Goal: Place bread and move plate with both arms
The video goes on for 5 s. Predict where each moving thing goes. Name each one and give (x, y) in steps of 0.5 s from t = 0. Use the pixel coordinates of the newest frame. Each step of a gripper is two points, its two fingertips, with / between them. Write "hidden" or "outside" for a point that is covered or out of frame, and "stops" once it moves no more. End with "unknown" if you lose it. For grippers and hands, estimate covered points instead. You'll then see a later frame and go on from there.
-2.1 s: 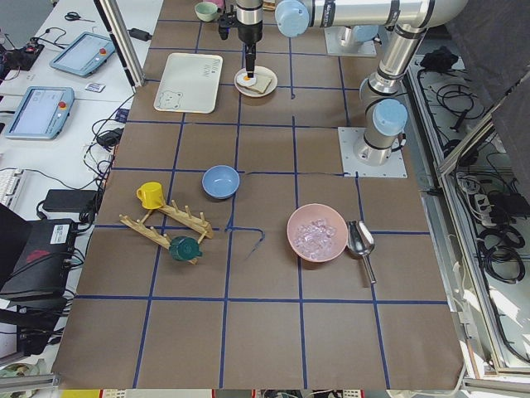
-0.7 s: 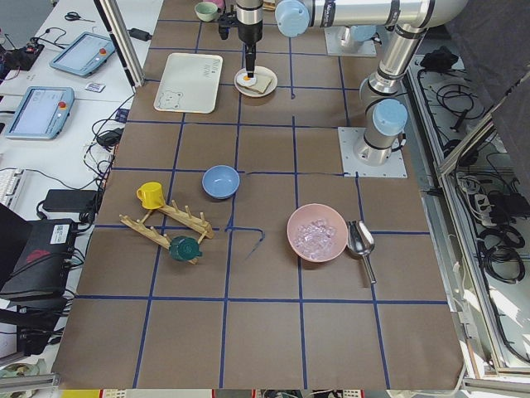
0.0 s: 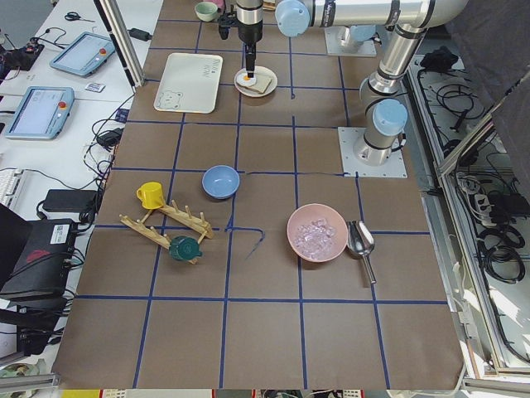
robot's right gripper: outside outside outside outside outside outside (264, 1)/outside stops

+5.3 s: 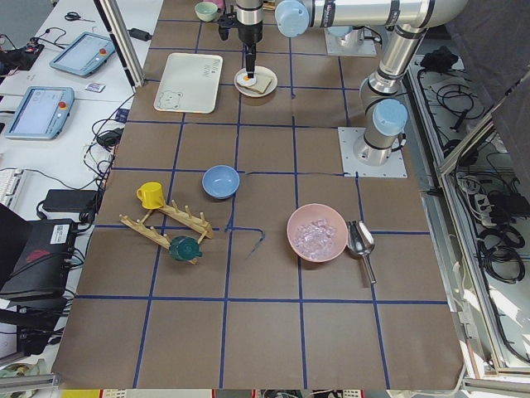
bread slice with brown crust: hidden hidden hidden hidden hidden (264, 62) (262, 68) (260, 73) (254, 80) stops
robot's right gripper: (267, 1)/(267, 1) outside outside (257, 2)/(257, 2) (261, 40)/(261, 39) (261, 58)/(262, 58) (261, 64)/(261, 64) (259, 67)/(259, 67) (255, 69)/(259, 64) (243, 59)/(251, 47) (240, 23)/(242, 10)

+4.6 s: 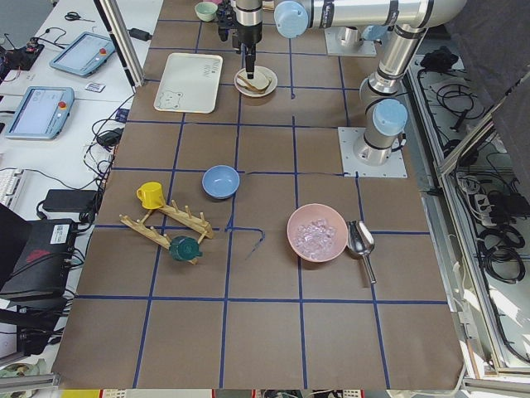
white round plate: (256, 81) (256, 81) (256, 81) (256, 81) (256, 81) (256, 81) (255, 81) (254, 80) (250, 78) (243, 74) (234, 73)
robot's left gripper: (251, 80)/(251, 63) (250, 84)/(250, 67) (240, 95)/(241, 78) (236, 96)/(240, 81) (237, 99)/(242, 88) (241, 99)/(246, 89) (244, 98)/(249, 90) (245, 95)/(246, 94) (241, 92)/(242, 91) (238, 87)/(239, 86) (228, 83)/(229, 82)
robot's right gripper: (241, 55)/(248, 43) (242, 18)/(243, 6) (245, 4)/outside (244, 3)/outside (244, 2)/outside (244, 2)/outside outside outside outside stops

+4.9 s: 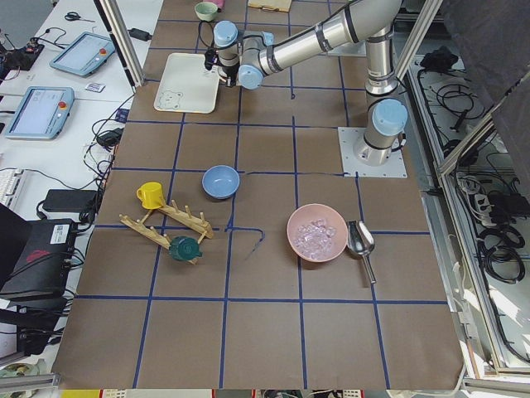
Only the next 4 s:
white round plate: (238, 72) (223, 74) (207, 76) (194, 77) stops
robot's left gripper: (234, 85)/(234, 84) (213, 79)/(213, 78) (193, 82)/(193, 81) (189, 89)/(189, 88) (188, 94)/(189, 86) (192, 96)/(195, 79) (214, 81)/(216, 64) (244, 78)/(246, 61) (255, 82)/(256, 66)

